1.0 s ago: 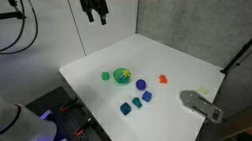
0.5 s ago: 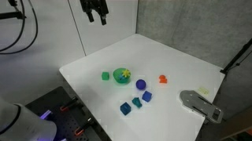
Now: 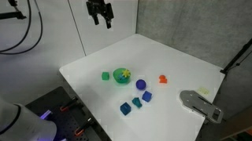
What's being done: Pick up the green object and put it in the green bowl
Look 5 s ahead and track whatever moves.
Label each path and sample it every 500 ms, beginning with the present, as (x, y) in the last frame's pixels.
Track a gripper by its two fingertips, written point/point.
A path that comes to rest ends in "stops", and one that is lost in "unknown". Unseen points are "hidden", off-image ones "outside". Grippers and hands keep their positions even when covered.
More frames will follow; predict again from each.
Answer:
teal toy figure: (137, 102) (137, 102) (137, 102) (137, 102) (137, 102) (137, 102) (137, 102) (137, 102) (137, 102) (138, 98) (139, 85)
gripper: (109, 29)/(98, 25) (119, 37)/(109, 32) (131, 48)/(123, 41) (137, 63)/(130, 55) (138, 79)/(132, 70) (141, 91)/(135, 82) (142, 99)/(135, 91) (140, 105)/(133, 96) (139, 105)/(135, 99) (139, 99)/(137, 96) (139, 85)/(137, 84)

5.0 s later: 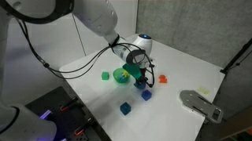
teal toy figure: (139, 85) (131, 73) (118, 71) (112, 71) (114, 71) (118, 71) stops
gripper: (139, 85)/(137, 84) (132, 72)/(129, 70) (118, 70)/(116, 69) (113, 70)/(111, 69) (115, 71)/(113, 70) (119, 70)/(115, 67) (127, 64)/(119, 59) (134, 57)/(125, 52) (140, 52)/(128, 48) (133, 42)/(120, 37) (130, 41)/(118, 35)

